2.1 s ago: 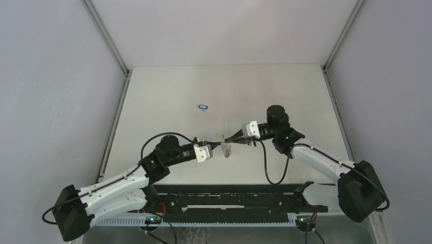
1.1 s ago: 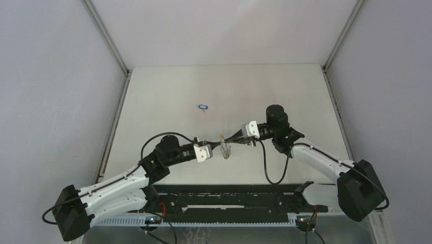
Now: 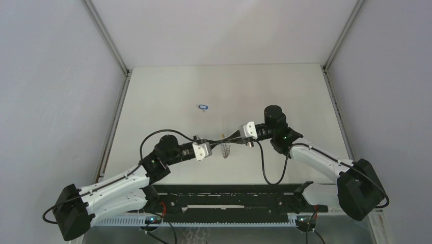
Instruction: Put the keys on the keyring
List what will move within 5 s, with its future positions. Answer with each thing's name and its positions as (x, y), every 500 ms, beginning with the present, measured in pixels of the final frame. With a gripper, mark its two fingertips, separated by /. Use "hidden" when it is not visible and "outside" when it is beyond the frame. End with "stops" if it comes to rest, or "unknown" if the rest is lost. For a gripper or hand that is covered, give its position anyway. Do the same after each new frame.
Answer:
large metal keyring with yellow clasp: (225, 147) (227, 145) (230, 144) (233, 144) (240, 140) (244, 136) (243, 137) (235, 138) (227, 146) (225, 148) (224, 149)
key with blue tag: (223, 143) (222, 142) (217, 148) (209, 161) (215, 155) (221, 148) stops
robot's left gripper: (222, 142)/(222, 142) (221, 139)/(221, 139) (217, 145)/(217, 145) (209, 158)/(209, 158) (220, 148)/(220, 148) (227, 138)/(227, 138) (219, 129)/(224, 132) (216, 129)/(221, 136) (218, 135)/(221, 141) (221, 140)/(222, 144) (221, 141)/(222, 144)
robot's right gripper: (222, 142)/(222, 141) (224, 138)/(224, 138) (225, 141)/(225, 140) (231, 139)/(231, 139) (238, 131)/(238, 131) (242, 128)/(242, 127) (241, 130)/(241, 130) (231, 130)/(231, 129) (224, 138)/(224, 138) (221, 141)/(221, 140) (220, 143)/(220, 143)

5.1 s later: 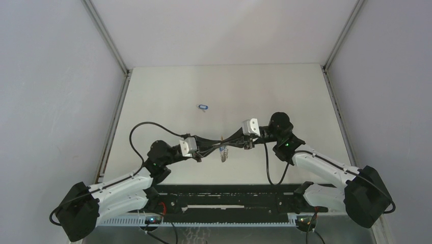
robot's left gripper: (221, 141)/(222, 144) (222, 143)/(222, 143) (219, 139)/(219, 139) (218, 144)/(218, 144) (216, 143)/(216, 143) (215, 146)/(215, 146) (215, 148)/(215, 148) (213, 147)/(213, 147) (213, 147)/(213, 147) (211, 141)/(212, 145) (211, 139)/(213, 145)
robot's right gripper: (220, 143)/(220, 143) (219, 143)/(219, 143) (227, 140)/(227, 136) (222, 140)/(222, 136) (220, 146)/(219, 142) (221, 145)/(220, 142) (221, 147)/(220, 144) (218, 149)/(217, 146) (215, 147)/(215, 145) (216, 145)/(216, 145) (218, 142)/(218, 142)

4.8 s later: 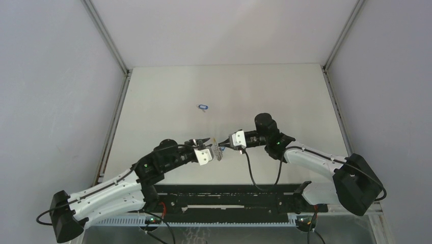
large metal keyring with yellow clasp: (217, 150) (217, 149) (217, 148) (216, 147) (217, 149) (218, 150) (217, 149) (208, 148) (196, 147) (184, 145) (182, 146)
robot's left gripper: (210, 139)/(212, 144) (213, 141)/(215, 146) (215, 143)/(216, 145) (214, 142)/(215, 145) (215, 143)/(215, 144) (216, 145)/(216, 146) (215, 145)/(215, 145) (207, 148)/(207, 148) (193, 143)/(193, 143) (180, 141)/(180, 141) (180, 142)/(180, 142)
robot's right gripper: (218, 144)/(218, 144) (218, 142)/(218, 142) (217, 142)/(217, 142) (217, 143)/(217, 143) (217, 144)/(217, 144) (217, 146)/(217, 146) (218, 147)/(218, 144) (225, 136)/(227, 130) (225, 134)/(229, 131) (221, 138)/(227, 137) (222, 138)/(228, 138)

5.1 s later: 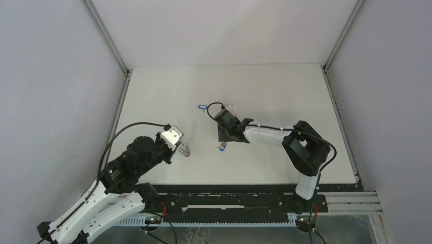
large metal keyring with yellow clasp: (182, 146) (182, 147) (181, 146) (180, 146) (180, 146) (180, 145) (179, 144) (179, 144) (176, 143) (172, 141) (171, 141)
key with blue tag: (222, 146) (221, 147) (223, 151) hidden (221, 145) (216, 145) (211, 144) stops
robot's left gripper: (180, 142)/(180, 142) (179, 141)/(179, 141) (178, 141)/(178, 141) (177, 141)/(177, 141) (178, 140)/(178, 140) (178, 140)/(178, 140) (177, 139)/(177, 139) (176, 139)/(176, 139) (174, 138)/(174, 138) (169, 135)/(169, 135) (168, 135)/(168, 135)
robot's right gripper: (221, 138)/(228, 137) (223, 141)/(226, 141) (223, 143)/(223, 143) (219, 145)/(220, 145) (221, 145)/(221, 144) (224, 150)/(224, 150) (210, 145)/(210, 144) (208, 146)/(209, 145) (208, 139)/(211, 133) (214, 144)/(216, 139) (212, 146)/(214, 142)

